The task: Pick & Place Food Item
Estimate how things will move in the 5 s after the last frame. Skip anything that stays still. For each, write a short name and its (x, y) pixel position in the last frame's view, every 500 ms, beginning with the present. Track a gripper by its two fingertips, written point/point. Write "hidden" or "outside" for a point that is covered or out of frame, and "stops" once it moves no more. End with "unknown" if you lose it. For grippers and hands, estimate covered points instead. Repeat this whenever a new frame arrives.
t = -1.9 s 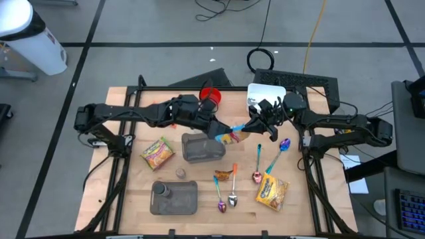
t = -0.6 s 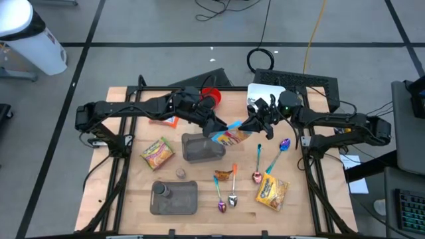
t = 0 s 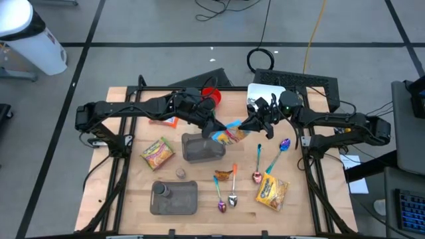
blue snack packet: (231, 133) (229, 133) (220, 126) (213, 125) (213, 127) (213, 131) (214, 133) (213, 133) (213, 133) (216, 136) (220, 138)
robot's left gripper: (226, 129)/(226, 129) (227, 129)/(227, 129) (219, 124)/(219, 124) (210, 120)/(210, 120) (216, 130)/(216, 130) (218, 131)/(218, 131) (212, 131)/(212, 131) (214, 134)/(214, 134) (213, 132)/(213, 132) (219, 135)/(219, 135) (222, 137)/(222, 137)
robot's right gripper: (238, 127)/(238, 127) (238, 127)/(238, 126) (243, 116)/(240, 112) (245, 112)/(241, 108) (250, 114)/(245, 110) (256, 111)/(252, 107) stops

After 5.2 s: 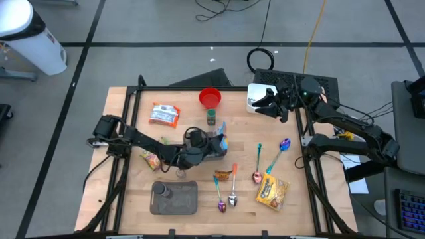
robot's left gripper: (224, 135)/(224, 135) (225, 134)/(225, 134) (223, 137)/(224, 137) (222, 138)/(222, 138) (221, 138)/(223, 138) (221, 132)/(226, 133) (192, 110)/(198, 112) (164, 99)/(169, 103) (163, 100)/(168, 107) (166, 110)/(170, 117) (166, 112)/(170, 120)
robot's right gripper: (255, 109)/(252, 104) (255, 109)/(252, 105) (255, 109)/(252, 105) (255, 110)/(252, 105) (255, 109)/(252, 105) (255, 110)/(252, 105) (254, 110)/(252, 106) (247, 95)/(249, 92) (230, 100)/(231, 98) (221, 113)/(220, 111) (236, 123)/(238, 119)

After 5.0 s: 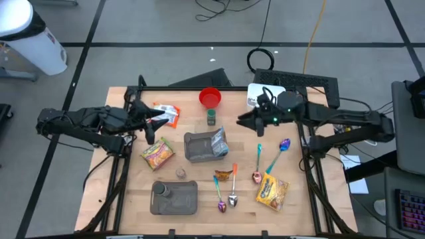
robot's left gripper: (166, 112)/(170, 120) (171, 122)/(174, 128) (183, 140)/(186, 145) (179, 145)/(180, 152) (172, 132)/(173, 141) (173, 116)/(177, 123) (175, 115)/(179, 121) (177, 119)/(181, 125) stops
robot's right gripper: (236, 123)/(238, 119) (255, 156)/(260, 154) (265, 169)/(270, 168) (246, 173)/(249, 171) (240, 174)/(241, 170) (252, 181)/(251, 176) (255, 183)/(255, 176) (256, 188)/(256, 178) (257, 186)/(257, 178) (259, 186)/(259, 178) (258, 180)/(258, 175)

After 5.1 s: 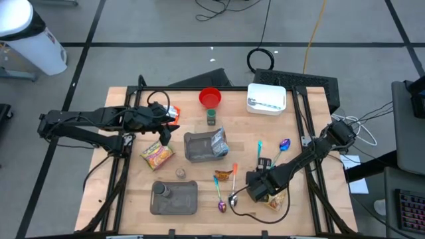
iridescent spoon with teal handle: (258, 162) (260, 158) (254, 163) (257, 158) (250, 151) (235, 145) (231, 142) (229, 139) (228, 135) (228, 127) (219, 105)
robot's left gripper: (176, 120)/(180, 126) (176, 120)/(180, 126) (176, 120)/(180, 126) (177, 121)/(181, 127) (191, 124)/(192, 132) (208, 137)/(207, 145) (217, 138)/(215, 146) (217, 137)/(216, 142) (216, 140)/(216, 141) (221, 135)/(221, 136) (216, 118)/(216, 119)
robot's right gripper: (258, 179)/(258, 175) (260, 176)/(260, 175) (254, 174)/(254, 174) (255, 158)/(255, 158) (249, 148)/(249, 148) (240, 142)/(240, 142) (237, 140)/(237, 140) (236, 137)/(236, 137) (236, 133)/(236, 133) (235, 127)/(234, 122) (235, 115)/(235, 105)

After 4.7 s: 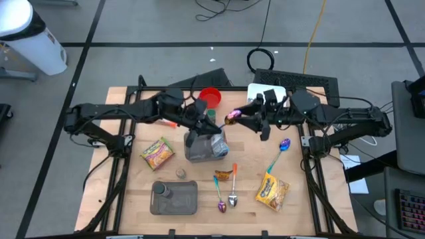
iridescent spoon with teal handle: (228, 122) (213, 94) (213, 92) (214, 92) (214, 89) (219, 80) (238, 61) (256, 53) (261, 57) (261, 65) (255, 78)
robot's left gripper: (221, 132)/(221, 132) (214, 106)/(214, 106) (215, 103)/(214, 104) (215, 105)/(215, 105) (216, 104)/(215, 106) (215, 91)/(214, 97) (193, 80)/(192, 89) (180, 90)/(179, 98) (190, 85)/(192, 91) (193, 83)/(194, 89) (190, 80)/(191, 87)
robot's right gripper: (234, 119)/(234, 111) (229, 118)/(229, 108) (209, 119)/(209, 109) (205, 116)/(205, 110) (205, 114)/(205, 114) (205, 109)/(206, 109) (229, 85)/(229, 85) (251, 76)/(251, 76) (268, 68)/(268, 68) (269, 80)/(269, 80) (271, 89)/(271, 89)

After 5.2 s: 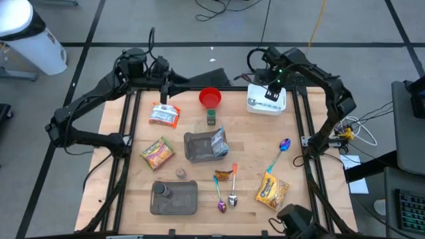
iridescent spoon with teal handle: (253, 82) (255, 86) (259, 96) (259, 97) (259, 98) stops
robot's left gripper: (190, 81)/(190, 88) (189, 85)/(190, 91) (189, 84)/(190, 91) (189, 84)/(190, 90) (189, 84)/(190, 90) (189, 84)/(190, 90) (189, 84)/(190, 90) (189, 84)/(190, 90) (188, 83)/(189, 88) (162, 80)/(164, 87) (155, 98)/(157, 105)
robot's right gripper: (272, 93)/(272, 93) (278, 98)/(278, 98) (279, 107)/(279, 107) (276, 104)/(276, 104) (278, 102)/(278, 102) (278, 106)/(278, 106) (274, 107)/(274, 107) (274, 108)/(275, 106) (267, 96)/(269, 93) (236, 81)/(238, 80) (219, 78)/(220, 77)

